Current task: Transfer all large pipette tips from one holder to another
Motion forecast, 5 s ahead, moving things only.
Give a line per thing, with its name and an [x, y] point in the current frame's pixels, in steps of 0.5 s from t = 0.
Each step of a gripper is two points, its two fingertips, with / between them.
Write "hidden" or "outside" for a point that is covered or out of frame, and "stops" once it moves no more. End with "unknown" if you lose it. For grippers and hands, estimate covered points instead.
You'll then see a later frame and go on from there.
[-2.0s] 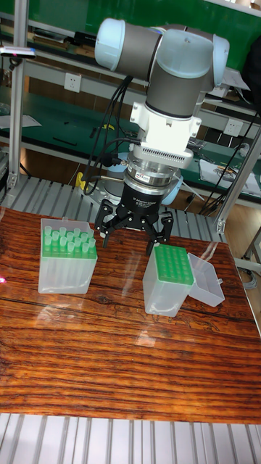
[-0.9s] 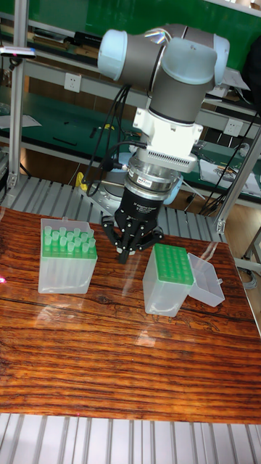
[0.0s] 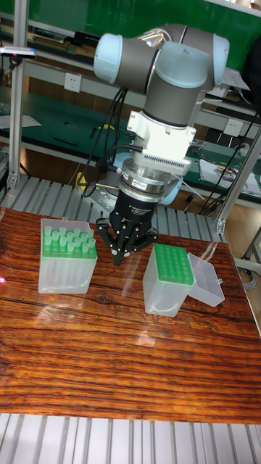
black two-finger gripper: [115, 265]/[119, 265] [107, 256]/[110, 257] [99, 248]/[103, 249] [96, 247]/[103, 248] [91, 248]/[108, 249] [88, 249]/[104, 250] [84, 251]/[99, 252] [81, 252]/[94, 253] [81, 251]/[94, 252] stops

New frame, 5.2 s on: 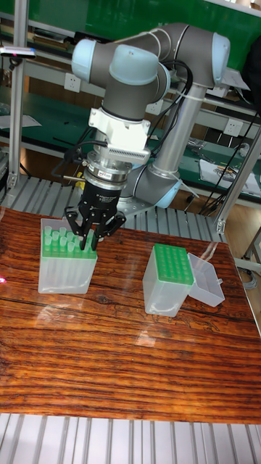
clear large pipette tip: [82, 266] [82, 266] [82, 266] [82, 266] [82, 266] [81, 266] [80, 265] [81, 262] [82, 258] [82, 253] [83, 248]
black two-finger gripper: [82, 249]/[93, 250] [81, 249]/[92, 250] [81, 250]/[92, 250] [81, 250]/[91, 251] [81, 251]/[91, 252] [81, 250]/[89, 251] [81, 249]/[89, 249] [82, 246]/[90, 246] [83, 241]/[91, 242] [84, 236]/[92, 237] [85, 230]/[93, 230]

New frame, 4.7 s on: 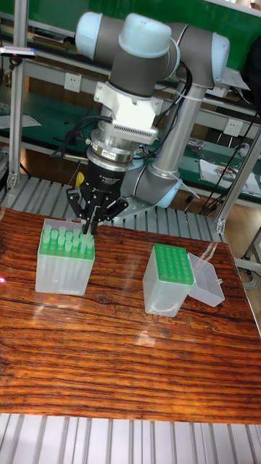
clear large pipette tip: [83, 252] [83, 247] [84, 244] [85, 241] [87, 237] [88, 233] [91, 229] [95, 225] [98, 221] [103, 217] [126, 220]
black two-finger gripper: [84, 234]/[93, 234] [85, 228]/[93, 229] [87, 224]/[95, 225] [88, 221]/[96, 222] [90, 217]/[98, 218] [91, 212]/[99, 213] [95, 207]/[103, 209] [98, 203]/[107, 204] [102, 199]/[110, 200] [108, 193]/[116, 195] [130, 196]/[138, 197]

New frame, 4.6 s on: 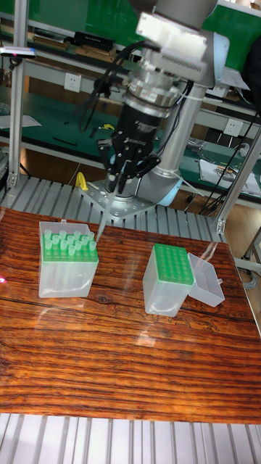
clear large pipette tip: [107, 215] [130, 221] [150, 225] [157, 220] [165, 218] [170, 216] [170, 216] [171, 217] [171, 219] stops
black two-finger gripper: [112, 192]/[120, 193] [135, 197]/[143, 198] [154, 200]/[162, 201] [161, 196]/[169, 197] [168, 194]/[176, 196] [174, 193]/[182, 194] [174, 193]/[182, 195] [175, 195]/[182, 196] [175, 197]/[183, 198] [175, 198]/[183, 199] [175, 199]/[182, 200]

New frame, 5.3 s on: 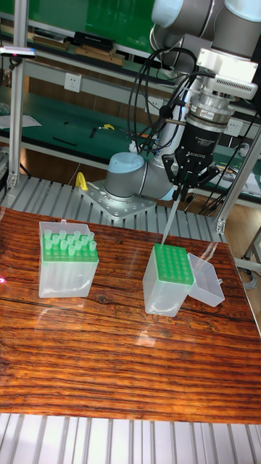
clear large pipette tip: [171, 221] [171, 222] [170, 223] [170, 223] [169, 224] [169, 224] [170, 224] [167, 231] [161, 249] [156, 264] [156, 264]
black two-finger gripper: [175, 200]/[182, 201] [174, 200]/[182, 202] [174, 201]/[182, 202] [174, 202]/[181, 203] [173, 203]/[181, 204] [173, 203]/[181, 204] [174, 203]/[182, 204] [173, 203]/[182, 204] [172, 202]/[181, 204] [165, 203]/[176, 205] [140, 211]/[151, 212]

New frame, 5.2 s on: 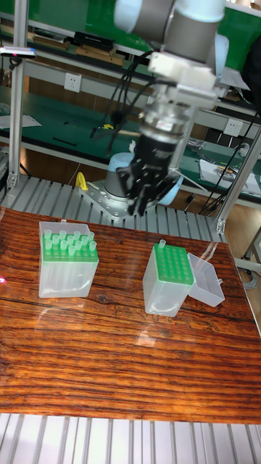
black two-finger gripper: [130, 214]/[141, 215] [117, 227]/[128, 227] [104, 240]/[116, 239] [91, 253]/[103, 251] [91, 251]/[103, 249] [92, 248]/[102, 247] [92, 247]/[102, 246] [91, 248]/[101, 246] stops

